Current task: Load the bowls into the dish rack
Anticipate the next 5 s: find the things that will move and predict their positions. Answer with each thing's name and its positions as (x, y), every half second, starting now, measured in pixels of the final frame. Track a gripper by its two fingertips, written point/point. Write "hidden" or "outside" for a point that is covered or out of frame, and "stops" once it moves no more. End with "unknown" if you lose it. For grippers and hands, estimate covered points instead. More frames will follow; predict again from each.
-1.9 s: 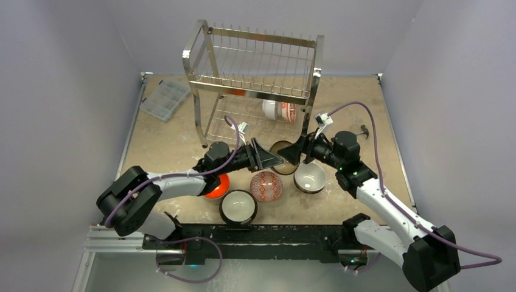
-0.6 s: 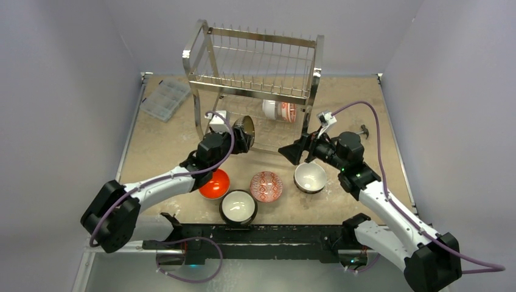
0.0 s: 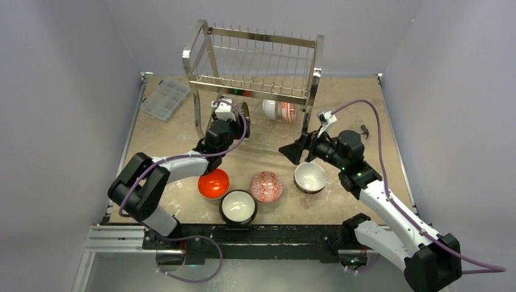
dark bowl with tan interior: (242, 118) (250, 111) (253, 107) stops
robot's left gripper: (234, 119)/(249, 120) (240, 110)/(255, 113) (242, 105)/(257, 108) (245, 103)/(259, 107) (236, 97)/(257, 101) (233, 113)/(253, 115) (252, 130)/(269, 138) (237, 145)/(255, 152) (240, 164)/(259, 168) (257, 179)/(267, 182) (262, 187)/(263, 187)
robot's right gripper: (280, 148)/(294, 141) (281, 147)/(296, 140) (281, 148)/(297, 140) (282, 147)/(298, 140) (281, 146)/(298, 139) (280, 147)/(296, 140) (280, 147)/(295, 140) (281, 149)/(296, 142) (281, 153)/(296, 146) (282, 156)/(297, 149) (281, 157)/(295, 152)

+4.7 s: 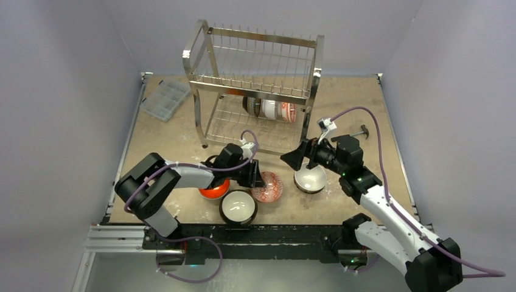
red and blue patterned bowl: (267, 186) (265, 177) (264, 167) (268, 166) (274, 165) (278, 165) stops
robot's left gripper: (261, 185)/(265, 185) (260, 183)/(262, 184) (257, 165)/(259, 166) (266, 160)/(268, 160) (267, 162)/(270, 162) (263, 157)/(274, 157) (252, 156)/(260, 153) (261, 165)/(267, 167) (266, 164)/(273, 165) (265, 169)/(274, 167) (270, 168)/(276, 167)
robot's right gripper: (281, 156)/(296, 150) (280, 158)/(293, 153) (277, 160)/(290, 156) (276, 161)/(283, 158) (281, 160)/(283, 160) (281, 162)/(282, 161) (282, 160)/(283, 160) (278, 160)/(279, 159) stops

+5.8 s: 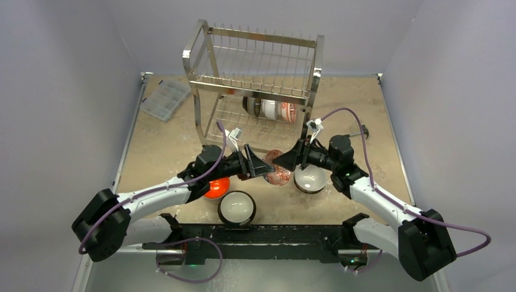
red and blue patterned bowl: (277, 167) (260, 155) (237, 141) (230, 131) (227, 121) (230, 117) (228, 111) (228, 115) (229, 119) stops
robot's left gripper: (267, 171)/(274, 168) (254, 161)/(261, 157) (228, 146)/(241, 144) (220, 135)/(236, 136) (221, 122)/(236, 125) (227, 110)/(227, 110) (225, 109)/(226, 109) (218, 120)/(231, 113) (221, 127)/(229, 115) (217, 130)/(225, 118) (217, 131)/(224, 122)

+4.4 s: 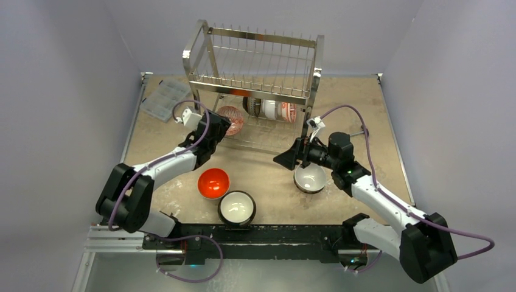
red and blue patterned bowl: (229, 120) (229, 119) (232, 122) (242, 130) (253, 143) (264, 157) (272, 163) (277, 162) stops
robot's left gripper: (218, 130)/(226, 118) (216, 130)/(223, 121) (223, 131)/(225, 129) (227, 133)/(228, 132) (243, 156)/(244, 156) (255, 167)/(256, 167) (259, 163)/(259, 163) (246, 158)/(267, 155) (251, 151)/(269, 152) (264, 162)/(274, 163) (268, 166)/(275, 165)

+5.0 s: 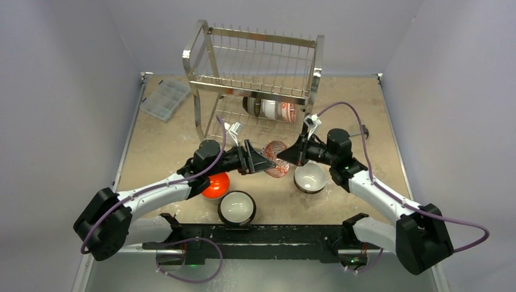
red and blue patterned bowl: (276, 159) (276, 159) (273, 158) (268, 155) (254, 144) (238, 127) (224, 111) (227, 111) (231, 112) (236, 118) (248, 137)
robot's left gripper: (268, 166)/(275, 165) (266, 163)/(277, 162) (267, 163)/(275, 162) (262, 165)/(270, 162) (247, 149)/(256, 145) (228, 126)/(239, 122) (216, 118)/(229, 114) (219, 113)/(233, 111) (222, 105)/(224, 105) (220, 110)/(222, 110) (232, 128)/(234, 128)
robot's right gripper: (277, 155)/(277, 154) (277, 155)/(277, 155) (278, 157)/(279, 156) (274, 158)/(284, 152) (275, 156)/(288, 149) (275, 158)/(288, 150) (275, 156)/(288, 148) (276, 156)/(289, 149) (276, 156)/(290, 148) (275, 156)/(289, 149) (272, 153)/(283, 147)

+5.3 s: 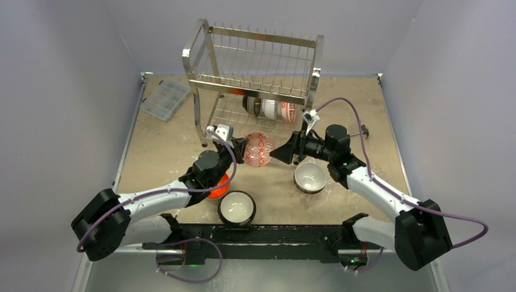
red and blue patterned bowl: (257, 150) (266, 152) (268, 155) (268, 156) (268, 157) (268, 158) (268, 159) (264, 152) (248, 132) (231, 115) (223, 109)
robot's left gripper: (245, 138)/(247, 138) (256, 138)/(257, 138) (250, 136)/(270, 142) (253, 147)/(269, 148) (253, 158)/(267, 154) (258, 161)/(268, 155) (260, 159)/(267, 155) (256, 156)/(264, 152) (238, 132)/(247, 128) (224, 121)/(236, 119) (219, 110)/(233, 110)

